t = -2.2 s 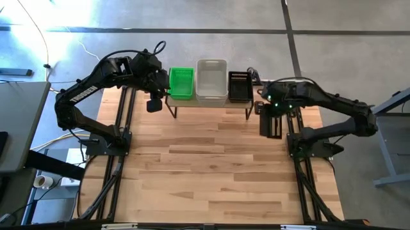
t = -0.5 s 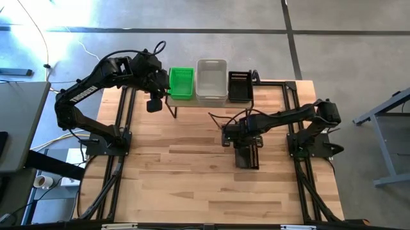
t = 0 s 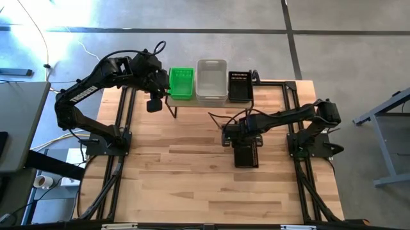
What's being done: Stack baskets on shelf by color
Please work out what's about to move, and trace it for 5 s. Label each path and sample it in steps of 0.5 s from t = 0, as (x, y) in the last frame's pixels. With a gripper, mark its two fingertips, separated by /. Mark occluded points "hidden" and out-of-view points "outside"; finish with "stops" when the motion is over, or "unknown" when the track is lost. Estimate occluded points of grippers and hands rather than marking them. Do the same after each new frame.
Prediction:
black slotted basket: (245, 152) (245, 152) (245, 152) (245, 152) (244, 153) (242, 149) (239, 132) (238, 101) (241, 79) (244, 71) (240, 83)
robot's right gripper: (235, 146)/(238, 146) (235, 152)/(239, 150) (242, 167)/(242, 162) (241, 169)/(241, 163) (242, 172)/(243, 167) (236, 168)/(236, 168) (239, 149)/(239, 149) (232, 120)/(232, 120) (241, 91)/(241, 91) (242, 88)/(242, 88) (244, 99)/(244, 99)

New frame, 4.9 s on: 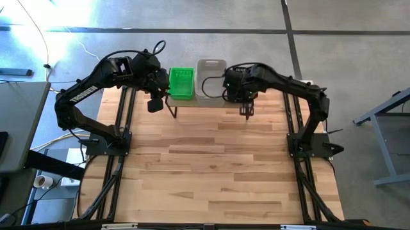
robot's left gripper: (169, 90)/(170, 94) (170, 90)/(170, 94) (171, 89)/(171, 94) (171, 90)/(172, 94) (171, 90)/(171, 94) (171, 90)/(172, 94) (171, 90)/(171, 94) (171, 92)/(172, 96) (166, 105)/(166, 110) (157, 113)/(157, 117) (150, 116)/(150, 120)
robot's right gripper: (243, 98)/(243, 98) (244, 98)/(244, 98) (241, 99)/(241, 99) (241, 99)/(241, 98) (242, 99)/(242, 94) (244, 96)/(245, 91) (242, 97)/(244, 92) (244, 97)/(246, 92) (234, 99)/(236, 94) (228, 100)/(231, 95) (226, 100)/(229, 96)

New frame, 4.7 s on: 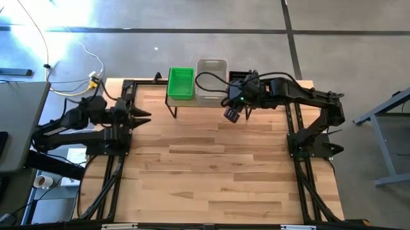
robot's left gripper: (153, 115)/(153, 120) (151, 118)/(151, 122) (160, 120)/(161, 123) stops
robot's right gripper: (227, 100)/(230, 95) (226, 100)/(229, 95) (240, 92)/(243, 87) (281, 83)/(285, 78) (277, 101)/(280, 97) (265, 116)/(267, 112) (265, 121)/(266, 117) (258, 126)/(259, 122) stops

